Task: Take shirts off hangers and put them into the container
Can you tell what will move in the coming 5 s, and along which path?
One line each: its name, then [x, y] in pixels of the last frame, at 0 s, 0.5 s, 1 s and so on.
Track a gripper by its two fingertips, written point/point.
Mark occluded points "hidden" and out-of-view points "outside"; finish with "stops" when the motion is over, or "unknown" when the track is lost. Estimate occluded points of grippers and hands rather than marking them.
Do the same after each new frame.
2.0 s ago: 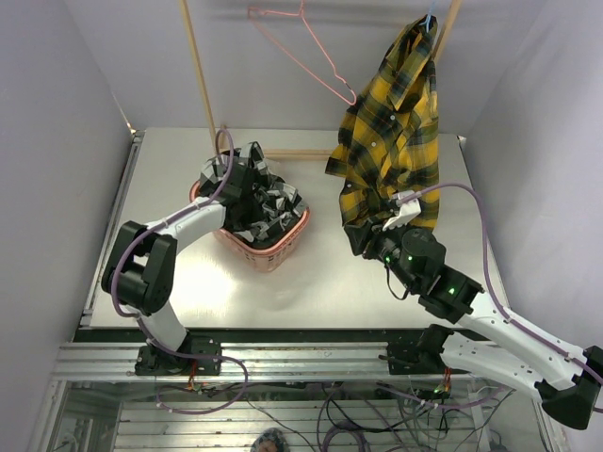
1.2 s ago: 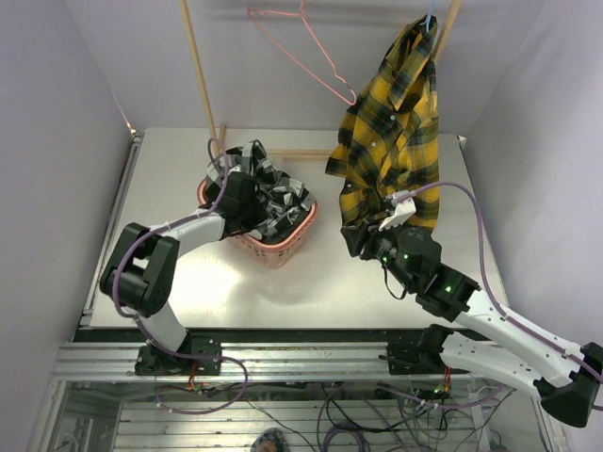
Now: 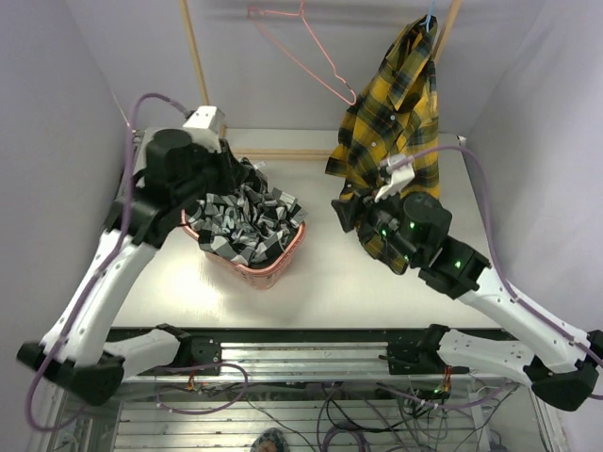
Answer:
yellow plaid shirt: [390, 151] [390, 151] [390, 151] [390, 151] [390, 151] [390, 151] [390, 151] [394, 146] [398, 143] [400, 171] [386, 196]
blue wire hanger: [415, 61] hidden hidden [415, 61] [415, 61] [414, 61] [414, 60] hidden hidden [421, 89] [394, 126]
robot's left gripper: [245, 170]/[248, 171] [227, 190]/[227, 190] [213, 192]/[213, 192] [219, 193]/[219, 193] [221, 193]/[221, 193] [222, 194]/[222, 194] [222, 194]/[222, 194] [223, 194]/[223, 194] [223, 194]/[225, 194] [222, 194]/[228, 195] [224, 193]/[242, 199]
robot's right gripper: [334, 200]/[353, 193] [364, 110]/[365, 110] [420, 31]/[448, 34] [435, 73]/[453, 76] [430, 82]/[433, 82] [425, 84]/[430, 85] [428, 85]/[430, 85] [436, 70]/[437, 70] [450, 49]/[451, 49] [451, 117]/[452, 118] [430, 195]/[431, 195]

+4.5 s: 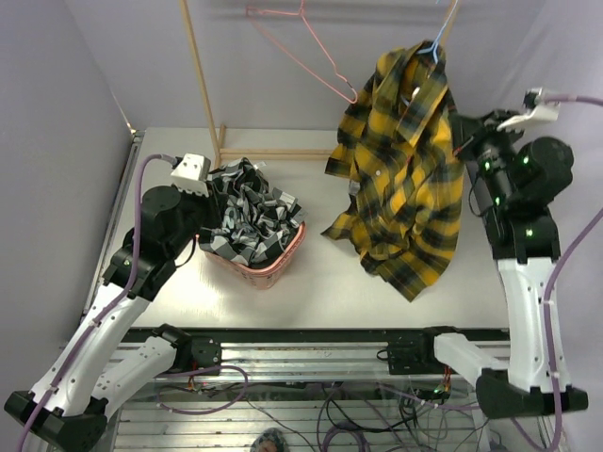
yellow plaid shirt: [400, 169] [387, 194] [374, 219] [364, 239] [367, 242] [369, 242] [371, 238] [369, 217] [365, 209] [363, 206] [361, 205]
blue wire hanger: [422, 88] [395, 124] [368, 161] [346, 189] [342, 190] [341, 188] [342, 181] [330, 144] [340, 136] stops
robot's left gripper: [222, 194]/[228, 195] [223, 193]/[241, 199] [244, 178]/[264, 189] [260, 152]/[279, 166] [281, 166]/[298, 182] [302, 173]/[302, 173] [298, 173]/[298, 173] [279, 161]/[279, 161] [295, 155]/[295, 155] [297, 159]/[297, 159] [292, 165]/[292, 165]
robot's right gripper: [453, 113]/[454, 113] [431, 192]/[432, 192] [408, 219]/[409, 218] [406, 220]/[407, 219] [401, 216]/[402, 215] [402, 209]/[403, 208] [410, 193]/[411, 192] [448, 176]/[469, 173] [394, 202]/[408, 199] [366, 190]/[379, 188] [359, 182]/[364, 181]

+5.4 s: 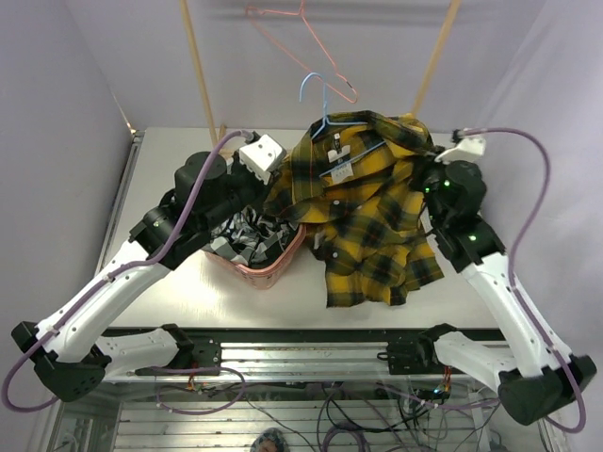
yellow plaid shirt: [359, 202] [365, 205] [349, 233] [348, 240] [347, 242] [347, 243] [356, 244] [363, 232] [359, 226] [362, 232] [362, 232]
blue wire hanger: [339, 143] [333, 174] [332, 173] [344, 208] [352, 224] [355, 227] [383, 215] [418, 194] [430, 175] [420, 131] [409, 83]
robot's left gripper: [281, 173]/[281, 173] [265, 194]/[265, 194] [275, 195]/[275, 195] [291, 218]/[291, 218] [296, 227]/[296, 227] [296, 232]/[296, 232] [318, 203]/[318, 203] [316, 174]/[324, 182] [287, 168]/[297, 175] [285, 177]/[294, 183] [283, 177]/[292, 183]
robot's right gripper: [417, 156]/[418, 156] [457, 140]/[458, 140] [432, 149]/[452, 149] [407, 182]/[425, 174] [405, 222]/[420, 211] [403, 238]/[416, 230] [424, 234]/[426, 234] [452, 225]/[454, 225] [460, 214]/[462, 214] [439, 153]/[441, 153] [423, 106]/[424, 106]

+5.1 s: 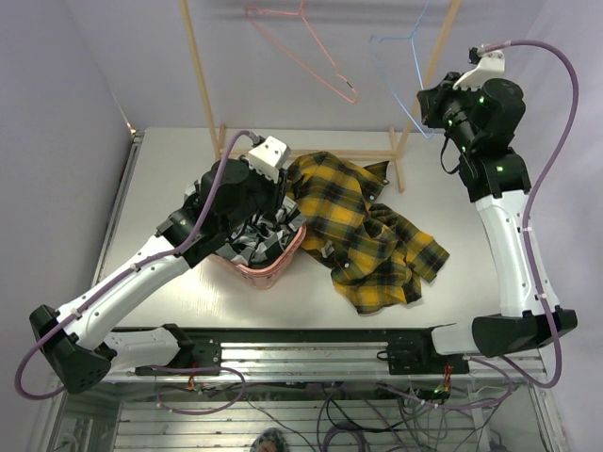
yellow plaid shirt: [362, 232] [362, 232] [362, 232] [362, 232] [362, 232] [362, 232] [362, 232] [363, 232] [363, 232] [356, 206] [332, 145]
blue wire hanger: [407, 67] [401, 30] [394, 38] [387, 47] [393, 53] stops
robot's left gripper: [283, 178]/[291, 183] [282, 177]/[290, 182] [281, 177]/[289, 182] [283, 179]/[291, 183] [283, 179]/[291, 184] [283, 179]/[291, 184] [274, 175]/[282, 180] [272, 175]/[280, 179] [272, 175]/[280, 179] [262, 173]/[271, 177] [233, 168]/[244, 171]
robot's right gripper: [420, 93]/[422, 93] [419, 59]/[420, 59] [407, 56]/[408, 56] [399, 70]/[400, 70] [399, 102]/[415, 102] [383, 162]/[406, 162] [345, 226]/[371, 225] [337, 237]/[360, 237] [354, 219]/[355, 219] [357, 161]/[358, 161] [352, 69]/[353, 68]

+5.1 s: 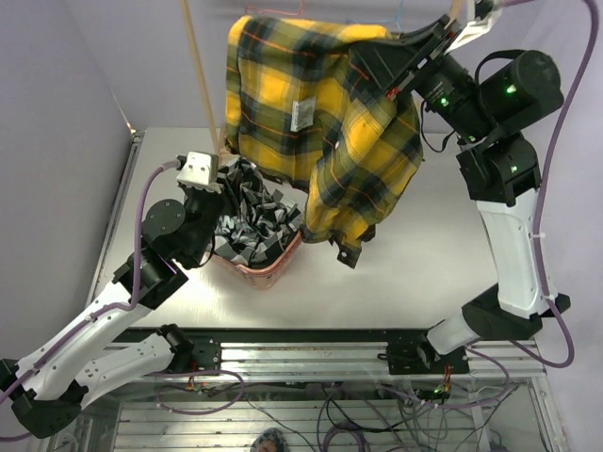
yellow plaid shirt: [324, 124] [323, 106] [304, 135] [262, 154] [254, 195] [250, 220] [252, 220] [252, 224] [252, 224] [252, 224] [264, 224]
robot's left gripper: [229, 167]/[240, 169] [219, 167]/[230, 169] [169, 172]/[178, 171] [171, 174]/[180, 173] [171, 174]/[180, 173] [183, 172]/[191, 171] [189, 172]/[198, 172] [192, 173]/[201, 172] [226, 157]/[233, 156] [244, 193]/[247, 193] [257, 216]/[257, 216]
robot's right gripper: [354, 39]/[355, 38] outside [322, 19]/[322, 18] [238, 86]/[239, 86] [240, 178]/[241, 178] [239, 225]/[240, 225] [238, 231]/[241, 229] [243, 222]/[254, 215] [295, 204]/[308, 199] [323, 210]/[337, 207] [323, 217]/[340, 212]

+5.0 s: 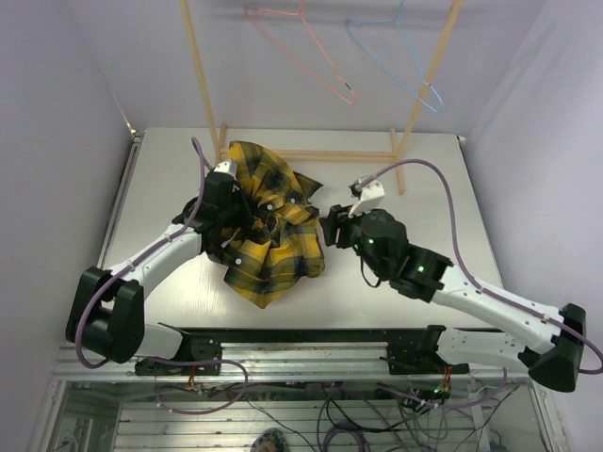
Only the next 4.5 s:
black and white checkered shirt: hidden hidden hidden hidden hidden [247, 224] [248, 225] [250, 225] [255, 222] [259, 218]
yellow plaid shirt: [266, 224] [276, 218] [276, 219] [271, 232] [263, 234] [260, 251] [262, 260] [264, 261] [267, 257] [270, 253]
robot's left gripper: [257, 217]/[257, 217] [270, 219]/[270, 219] [271, 217]/[271, 217] [265, 223]/[265, 223] [238, 206]/[239, 205] [206, 197]/[207, 196] [217, 207]/[217, 207] [240, 223]/[240, 223] [252, 230]/[252, 230] [263, 230]/[263, 230]
robot's right gripper: [321, 218]/[339, 213] [289, 202]/[316, 194] [265, 160]/[292, 153] [260, 170]/[263, 168] [263, 159]/[264, 158] [252, 224]/[252, 223] [249, 284]/[250, 283] [246, 285]/[251, 277] [251, 278]/[262, 263] [318, 231]/[340, 222]

